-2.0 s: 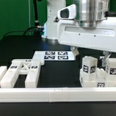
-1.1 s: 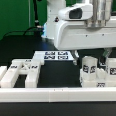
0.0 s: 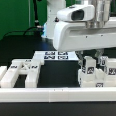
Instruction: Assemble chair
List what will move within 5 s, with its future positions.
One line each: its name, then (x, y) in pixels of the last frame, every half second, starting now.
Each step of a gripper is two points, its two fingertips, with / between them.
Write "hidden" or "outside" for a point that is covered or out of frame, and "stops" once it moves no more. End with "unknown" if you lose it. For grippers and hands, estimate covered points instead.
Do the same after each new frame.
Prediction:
gripper: (85, 65)/(93, 63) (84, 64)/(95, 64) (86, 64)/(95, 65) (88, 63)/(93, 66) (83, 62)/(97, 67) (81, 63)/(102, 66) (80, 64)/(103, 65) (79, 66)/(100, 64) (84, 65)/(94, 64) (84, 65)/(95, 65) (85, 64)/(94, 66)

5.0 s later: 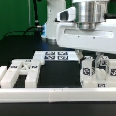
gripper: (85, 64)/(94, 66) (87, 64)/(93, 66) (83, 62)/(99, 68) (80, 63)/(102, 66) (77, 65)/(100, 65) (77, 66)/(98, 64) (83, 65)/(92, 64) (82, 65)/(93, 65) (84, 64)/(94, 65) (87, 64)/(93, 66) (88, 63)/(95, 68)

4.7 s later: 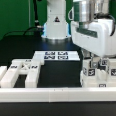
white chair leg: (90, 71) (89, 71) (89, 71) (89, 72) (86, 71) (83, 71) (81, 70) stops
white chair seat: (100, 80) (99, 80) (99, 80) (99, 80) (97, 80) (94, 80) (92, 80) stops
gripper: (88, 64)/(93, 67) (86, 62)/(96, 68) (80, 63)/(100, 67) (75, 64)/(99, 65) (76, 65)/(94, 65) (79, 65)/(90, 66) (75, 64)/(85, 66) (72, 56)/(92, 58) (74, 50)/(96, 52) (74, 60)/(94, 62) (71, 66)/(91, 69)

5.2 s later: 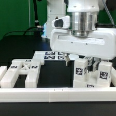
white chair leg: (80, 70) (80, 70) (80, 70) (80, 70) (74, 70) (74, 67) (67, 55) (63, 55) (60, 61) (59, 71) (55, 75)
white chair seat: (92, 80) (92, 80) (92, 80) (92, 80) (86, 79) (85, 76) (80, 65) (76, 61) (73, 60) (71, 63) (68, 64)
gripper: (71, 67)/(91, 70) (73, 67)/(94, 69) (73, 73)/(92, 76) (72, 75)/(91, 78) (78, 76)/(85, 77) (77, 72)/(84, 73) (69, 56)/(77, 56) (64, 51)/(72, 51) (61, 51)/(69, 50) (59, 54)/(66, 53) (56, 55)/(65, 55)

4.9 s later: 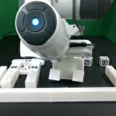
white chair seat: (68, 65) (67, 63) (66, 62) stops
gripper: (57, 55)/(64, 55) (50, 55)/(69, 55) (43, 57)/(62, 57) (45, 60)/(64, 62) (43, 60)/(64, 61) (38, 58)/(58, 58) (27, 65)/(47, 64) (23, 68)/(44, 67) (13, 72)/(36, 71) (21, 77)/(43, 77) (21, 79)/(43, 79)

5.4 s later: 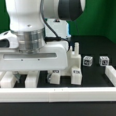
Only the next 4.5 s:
white chair leg: (55, 75) (55, 75) (55, 75) (55, 75) (55, 75) (55, 75) (57, 75) (58, 74) (60, 74) (62, 74)
white chair seat: (66, 62) (66, 62) (66, 62) (66, 62) (66, 62) (66, 62) (68, 62) (69, 62) (72, 62) (74, 62)
white chair backrest: (24, 71) (24, 71) (24, 72) (23, 71) (25, 60) (27, 47) (38, 38) (52, 36) (60, 38) (69, 36)
gripper: (23, 82)/(45, 82) (23, 84)/(44, 83) (25, 84)/(41, 83) (27, 83)/(36, 83) (26, 69)/(36, 69) (32, 50)/(42, 49) (41, 47)/(51, 46) (58, 42)/(68, 42) (66, 48)/(76, 47) (71, 41)/(82, 40)

